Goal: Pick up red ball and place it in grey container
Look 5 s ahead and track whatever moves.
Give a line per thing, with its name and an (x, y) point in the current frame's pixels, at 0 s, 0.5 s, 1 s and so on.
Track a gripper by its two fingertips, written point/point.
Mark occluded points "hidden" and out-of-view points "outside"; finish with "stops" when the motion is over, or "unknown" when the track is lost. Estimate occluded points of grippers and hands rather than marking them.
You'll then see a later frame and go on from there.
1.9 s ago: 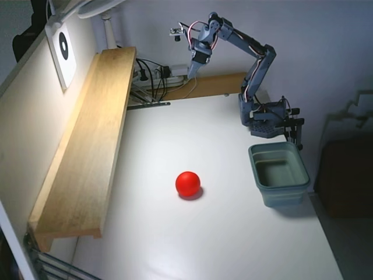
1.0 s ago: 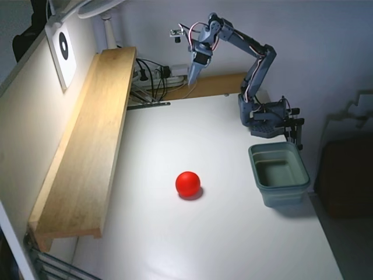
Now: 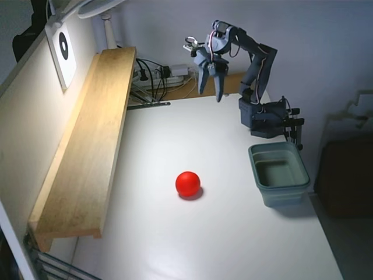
gripper: (201, 96)/(218, 105) (201, 101)/(218, 111) (185, 115)/(201, 126) (185, 124)/(203, 134) (182, 125)/(200, 136) (190, 130)/(211, 139) (187, 135)/(208, 145) (188, 148)/(209, 159) (190, 158)/(211, 169) (191, 165)/(212, 175) (189, 168)/(209, 179)

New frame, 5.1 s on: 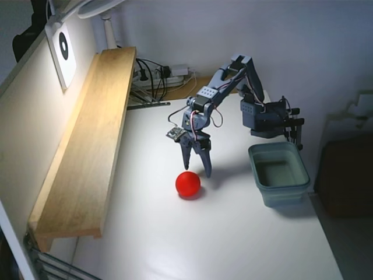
red ball: (188, 184) (188, 184) (187, 184) (185, 183) (185, 183) (185, 183) (191, 177) (202, 164) (207, 151) (206, 134) (219, 131)
gripper: (187, 170)/(208, 181) (179, 179)/(200, 191) (176, 183)/(190, 191) (176, 183)/(189, 191) (176, 182)/(190, 190) (176, 182)/(190, 190) (182, 177)/(195, 185) (197, 162)/(211, 169) (200, 151)/(213, 158) (196, 130)/(210, 137) (208, 133)/(225, 138)

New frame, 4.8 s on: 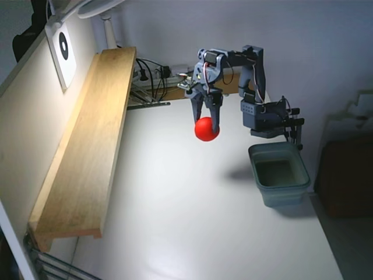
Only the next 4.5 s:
red ball: (207, 129) (237, 133) (263, 135) (271, 158) (274, 175) stops
gripper: (198, 130)/(213, 135) (225, 137)/(245, 140) (254, 140)/(275, 140) (259, 139)/(289, 138) (260, 138)/(291, 138) (248, 138)/(277, 140) (221, 128)/(241, 132) (196, 112)/(204, 116) (187, 96)/(189, 98) (187, 83)/(187, 84)

